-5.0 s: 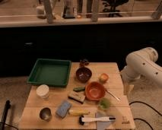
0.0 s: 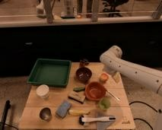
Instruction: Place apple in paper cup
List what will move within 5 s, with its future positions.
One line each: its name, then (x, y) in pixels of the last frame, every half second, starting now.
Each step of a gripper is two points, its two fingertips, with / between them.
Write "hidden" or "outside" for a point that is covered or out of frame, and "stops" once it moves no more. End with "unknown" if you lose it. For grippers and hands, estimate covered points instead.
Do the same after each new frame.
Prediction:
red-yellow apple: (104, 78) (104, 78) (104, 78) (104, 78) (104, 78) (104, 78) (104, 78) (103, 78) (103, 76) (103, 73) (103, 71)
robot's right gripper: (117, 83)/(104, 73) (116, 82)/(102, 73) (115, 82)/(101, 73) (115, 83)/(102, 73) (114, 83)/(102, 74) (112, 84)/(100, 74) (109, 84)/(101, 77) (106, 82)/(104, 80) (106, 79)/(105, 78) (105, 76)/(104, 75) (103, 73)/(102, 73)

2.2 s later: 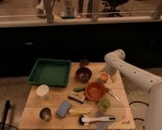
red-yellow apple: (104, 78) (104, 78) (103, 79) (103, 77) (103, 75) (103, 72) (102, 71) (100, 71) (98, 71) (96, 70) (94, 70)
robot's right gripper: (113, 83)/(101, 74) (112, 84)/(100, 74) (108, 83)/(102, 78) (105, 81)/(105, 80) (106, 78)/(105, 77) (104, 75)/(104, 74) (101, 73)/(101, 72) (98, 72)/(97, 72) (96, 71)/(95, 71) (94, 71)/(93, 70) (92, 70)/(91, 70)

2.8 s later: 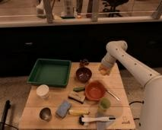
red-yellow apple: (103, 71) (101, 71) (99, 71) (97, 70) (95, 70) (93, 70) (91, 70) (88, 69) (86, 69) (84, 69) (82, 69)
robot's right gripper: (103, 73)/(102, 73) (99, 72)/(98, 72) (97, 71)/(96, 71) (96, 71)/(95, 70) (93, 70)/(92, 70) (91, 70)/(90, 70) (88, 70)/(87, 70) (85, 70)/(84, 69) (83, 70)/(82, 70) (82, 70)/(81, 70) (80, 70)/(79, 70)

